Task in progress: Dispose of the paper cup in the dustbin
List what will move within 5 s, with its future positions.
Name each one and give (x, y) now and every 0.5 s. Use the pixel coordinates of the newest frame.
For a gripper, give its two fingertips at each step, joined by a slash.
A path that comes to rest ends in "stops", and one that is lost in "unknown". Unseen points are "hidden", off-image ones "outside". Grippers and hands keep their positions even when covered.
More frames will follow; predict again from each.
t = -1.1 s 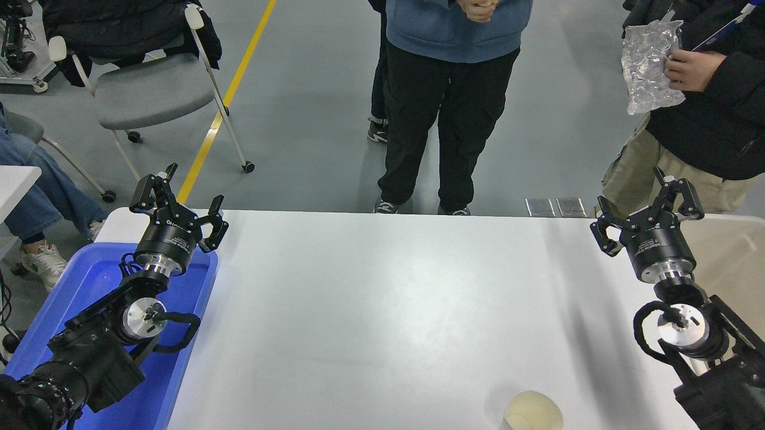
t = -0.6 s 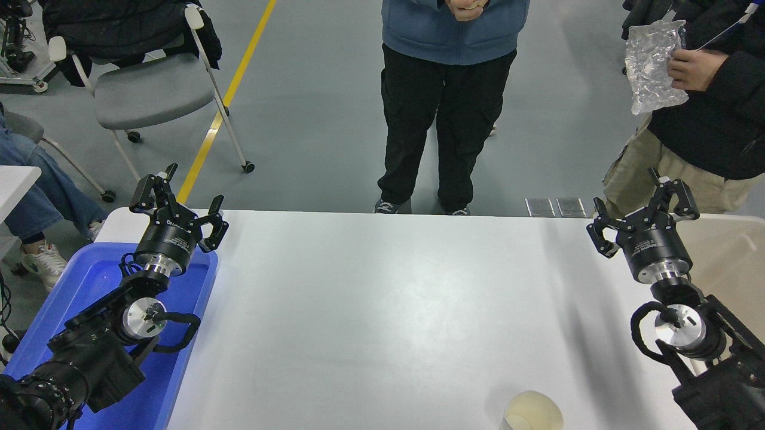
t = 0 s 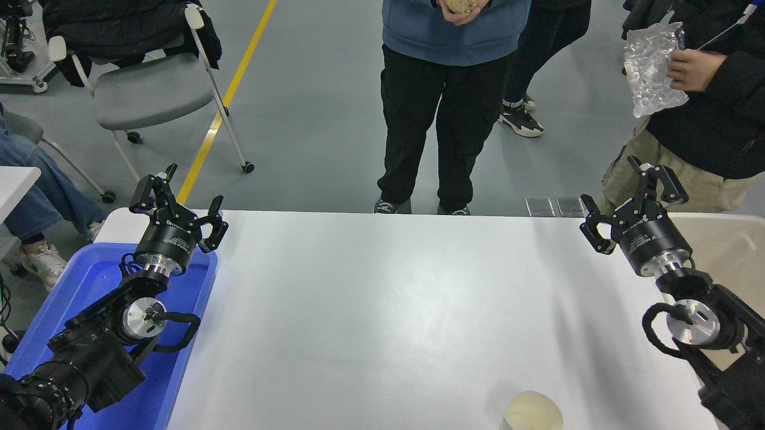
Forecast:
white paper cup: (532, 414) (532, 414) (532, 414) (532, 414) (532, 414) (531, 414) (530, 414) (531, 413) (538, 397) (537, 338) (531, 220)
right gripper: (583, 197)/(631, 158) (557, 221)/(567, 172) (539, 261)/(521, 225) (524, 337)/(497, 332) (539, 402)/(527, 405) (548, 420)/(538, 422) (541, 420)/(532, 421) (542, 421)/(536, 417) (551, 400)/(545, 394) (556, 336)/(547, 331) (560, 221)/(549, 217)

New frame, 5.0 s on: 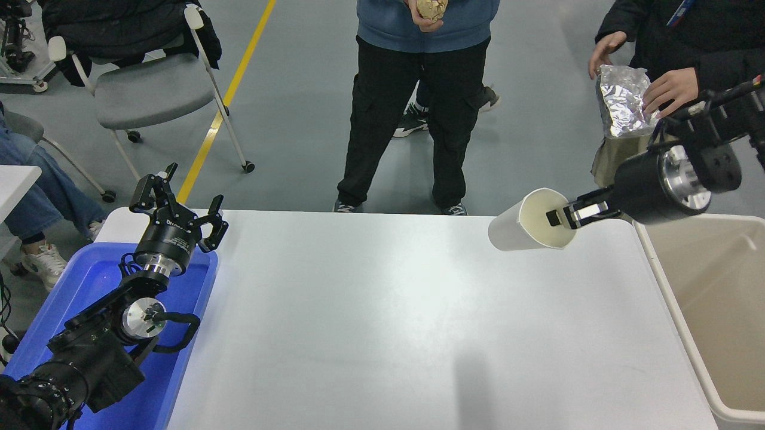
white paper cup: (531, 221) (563, 189) (629, 184) (712, 182) (755, 189) hidden hidden hidden hidden hidden hidden
right gripper: (559, 222)/(549, 217) (590, 190)/(581, 185) (658, 191)/(649, 186) (714, 190)/(704, 186) outside outside outside outside outside (736, 288)/(748, 237) (698, 252)/(731, 207)

